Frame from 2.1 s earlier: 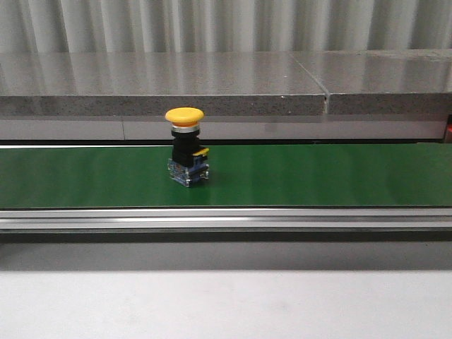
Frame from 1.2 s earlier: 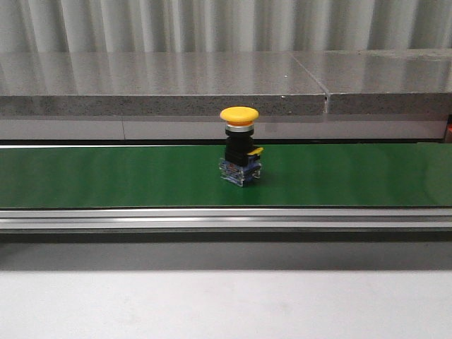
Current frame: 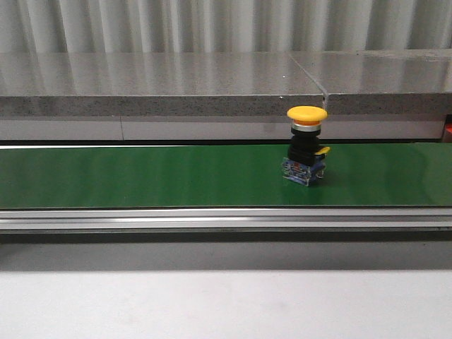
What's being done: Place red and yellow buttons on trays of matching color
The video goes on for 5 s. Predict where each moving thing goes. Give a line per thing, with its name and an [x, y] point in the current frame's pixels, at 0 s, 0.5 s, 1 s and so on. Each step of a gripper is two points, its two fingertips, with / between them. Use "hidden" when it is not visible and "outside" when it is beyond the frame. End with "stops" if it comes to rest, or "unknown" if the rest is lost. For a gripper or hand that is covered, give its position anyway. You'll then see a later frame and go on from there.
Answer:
yellow mushroom push button: [306, 145] [335, 145] [366, 145] [398, 145] [414, 149] [444, 145] hidden hidden hidden hidden hidden
black robot gripper: outside outside outside [412, 139]/[439, 124] [407, 162]/[424, 145] [436, 152]/[445, 138] outside outside outside outside outside

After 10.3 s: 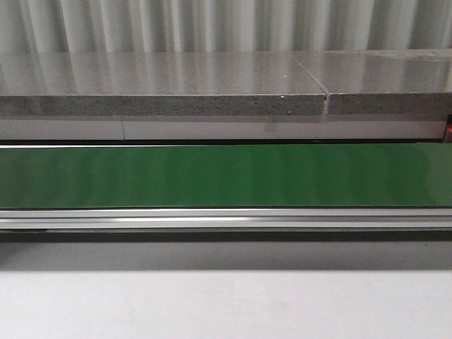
red mushroom push button: hidden hidden hidden hidden hidden hidden hidden hidden [5, 148] [21, 148] [49, 148]

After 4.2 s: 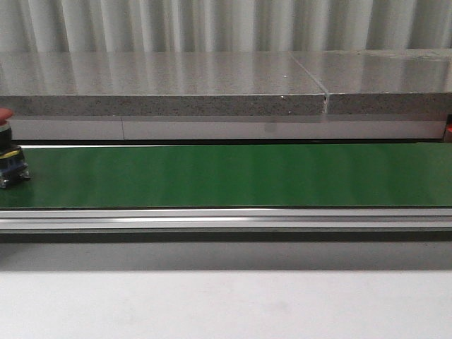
red mushroom push button: [5, 148] [32, 148] [60, 148] [88, 147] [114, 147] [141, 147] [169, 147] [197, 146] [224, 146] [251, 146] [277, 146]
yellow mushroom push button: hidden hidden hidden hidden hidden hidden hidden hidden [1, 149] [13, 144] [36, 144]

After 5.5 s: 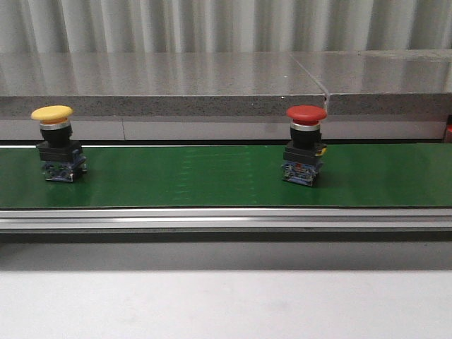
red mushroom push button: [304, 145] [333, 145] [361, 145] [387, 143] [411, 141] [426, 139] hidden hidden hidden hidden hidden
yellow mushroom push button: [59, 144] [85, 143] [112, 143] [139, 143] [165, 143] [192, 142] [219, 142] [247, 142] [274, 141] [303, 141] [331, 141]
black robot gripper: outside outside [402, 124]/[424, 109] [401, 127]/[428, 115] [399, 133]/[435, 124] [398, 136]/[439, 130] outside outside outside outside outside

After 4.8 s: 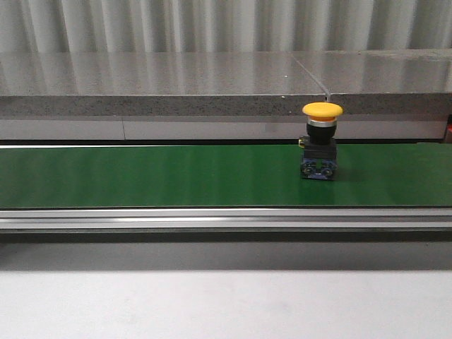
yellow mushroom push button: [320, 141] [347, 141] [374, 141] [404, 141] [433, 140] [451, 141] hidden hidden hidden hidden hidden

